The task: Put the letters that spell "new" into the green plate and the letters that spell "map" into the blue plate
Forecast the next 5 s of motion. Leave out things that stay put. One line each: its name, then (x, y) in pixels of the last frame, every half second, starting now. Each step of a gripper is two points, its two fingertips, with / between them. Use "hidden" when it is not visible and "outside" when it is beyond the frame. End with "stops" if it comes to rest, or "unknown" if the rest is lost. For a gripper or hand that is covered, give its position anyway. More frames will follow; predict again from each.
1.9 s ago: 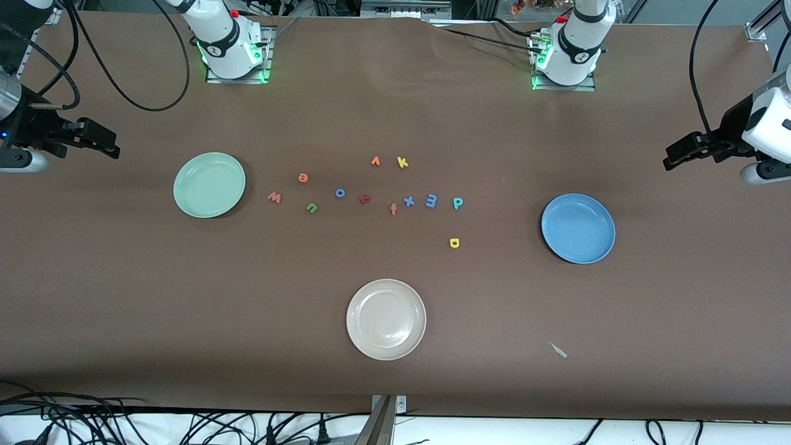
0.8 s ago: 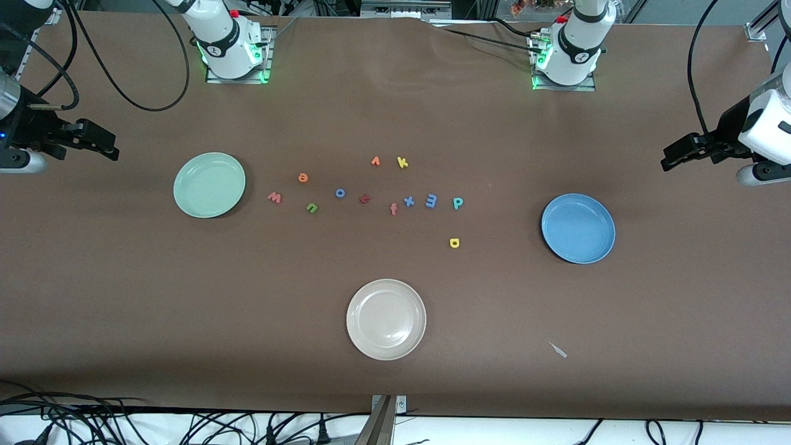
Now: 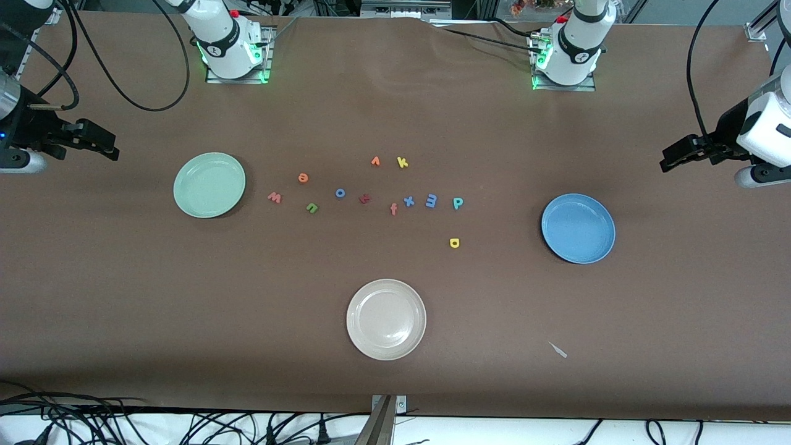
robot's left gripper: (662, 167)/(709, 159) (662, 167)/(708, 159) (662, 168)/(708, 159) (661, 168)/(707, 159) (660, 168)/(706, 160) (659, 168)/(705, 160) (659, 168)/(705, 160) (659, 168)/(705, 160) (659, 168)/(705, 160) (649, 172)/(694, 164) (563, 197)/(605, 199)
robot's right gripper: (67, 155)/(115, 156) (67, 155)/(115, 156) (67, 155)/(115, 156) (67, 155)/(115, 156) (67, 155)/(115, 156) (67, 155)/(115, 156) (67, 155)/(115, 156) (67, 155)/(115, 156) (67, 155)/(115, 156) (87, 156)/(133, 156) (149, 158)/(187, 142)

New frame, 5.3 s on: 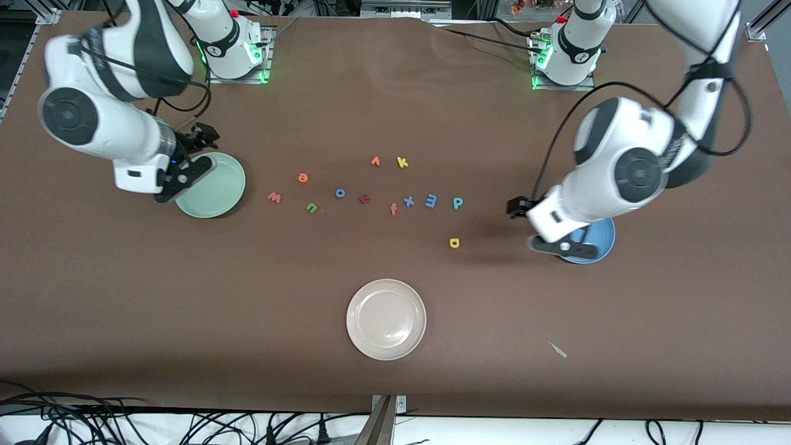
red letter w: (274, 198) (274, 198) (274, 198) hidden hidden hidden hidden hidden (216, 195) stops
blue letter m: (431, 200) hidden hidden hidden hidden hidden hidden hidden hidden hidden (562, 214)
robot's left gripper: (514, 213)/(552, 219) (432, 205)/(464, 218) (418, 192)/(448, 201) (420, 192)/(448, 200) (424, 194)/(438, 198) (435, 196)/(443, 198) (505, 200)/(514, 204) (567, 199)/(575, 205) (555, 201)/(576, 218) (500, 211)/(532, 218) (462, 208)/(493, 204)
robot's right gripper: (180, 170)/(212, 146) (226, 204)/(246, 177) (254, 215)/(272, 188) (266, 214)/(277, 198) (269, 211)/(274, 203) (245, 210)/(251, 202) (208, 199)/(220, 185) (251, 186)/(272, 172) (289, 169)/(312, 167) (290, 169)/(311, 169) (292, 176)/(313, 178)

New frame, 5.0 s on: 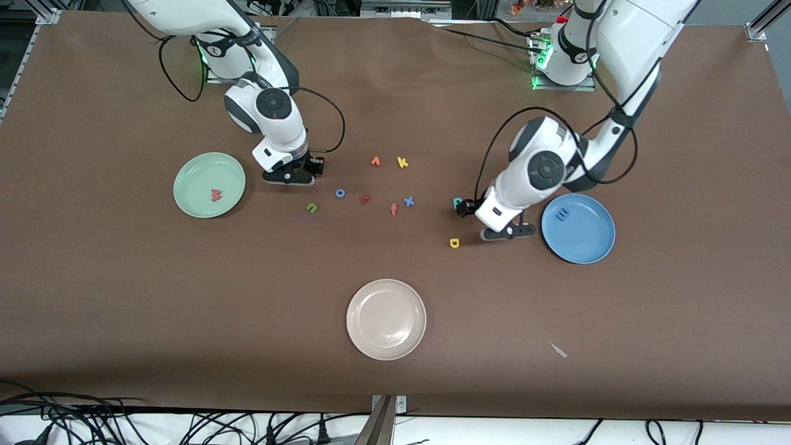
teal letter p: (457, 203) hidden hidden hidden hidden hidden hidden hidden hidden (575, 225) (575, 225)
robot's left gripper: (463, 208)/(494, 204) (447, 197)/(477, 191) (447, 197)/(471, 192) (450, 197)/(464, 194) (463, 197)/(472, 196) (524, 204)/(534, 207) (575, 208)/(585, 215) (543, 210)/(572, 224) (476, 228)/(509, 229) (448, 234)/(479, 230) (442, 238)/(472, 233)
robot's right gripper: (293, 176)/(313, 178) (301, 180)/(310, 180) (280, 187)/(289, 187) (241, 189)/(251, 188) (206, 184)/(215, 182) (198, 179)/(220, 174) (222, 189)/(256, 185) (267, 197)/(299, 201) (289, 199)/(313, 213) (303, 199)/(322, 213) (305, 204)/(321, 215)

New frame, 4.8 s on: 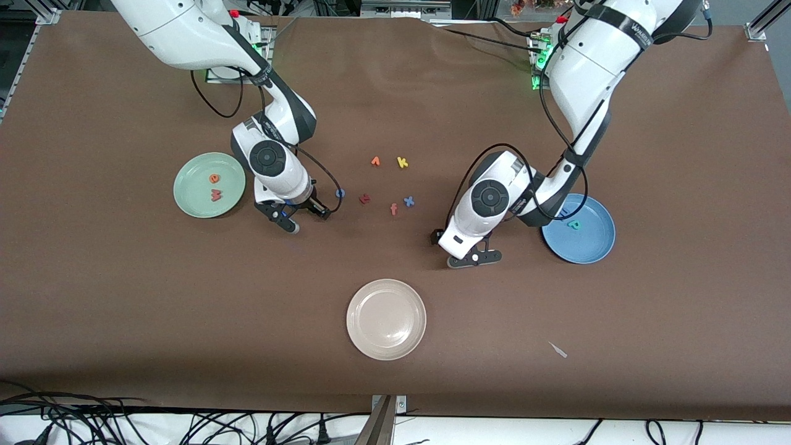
robot's left gripper: (442, 237)/(472, 233) (447, 238)/(468, 234) (453, 239)/(462, 237) (511, 228)/(521, 229) (572, 219)/(581, 223) (583, 213)/(606, 229) (610, 211)/(641, 226) (634, 212)/(673, 216) (650, 183)/(689, 176) (664, 154)/(709, 145) (672, 157)/(719, 149)
robot's right gripper: (305, 202)/(322, 215) (310, 209)/(317, 214) (287, 207)/(295, 212) (230, 196)/(239, 198) (199, 190)/(208, 191) (190, 191)/(206, 192) (157, 185)/(194, 187) (116, 177)/(161, 177) (63, 161)/(112, 164) (68, 143)/(115, 144) (58, 152)/(107, 150)

